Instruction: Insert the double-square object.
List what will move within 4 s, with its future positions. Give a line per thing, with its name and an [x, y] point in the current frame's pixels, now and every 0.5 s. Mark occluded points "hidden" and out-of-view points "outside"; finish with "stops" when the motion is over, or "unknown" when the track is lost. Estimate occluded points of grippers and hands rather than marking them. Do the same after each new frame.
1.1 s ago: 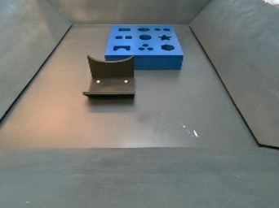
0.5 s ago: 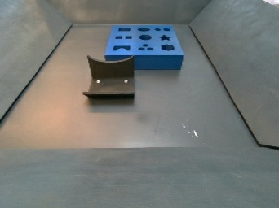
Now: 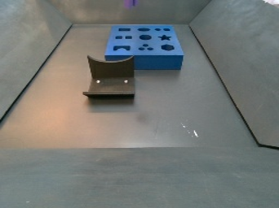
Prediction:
purple double-square peg: [130, 1] [131, 2] [132, 3] [132, 6] [128, 13] [125, 20] stops

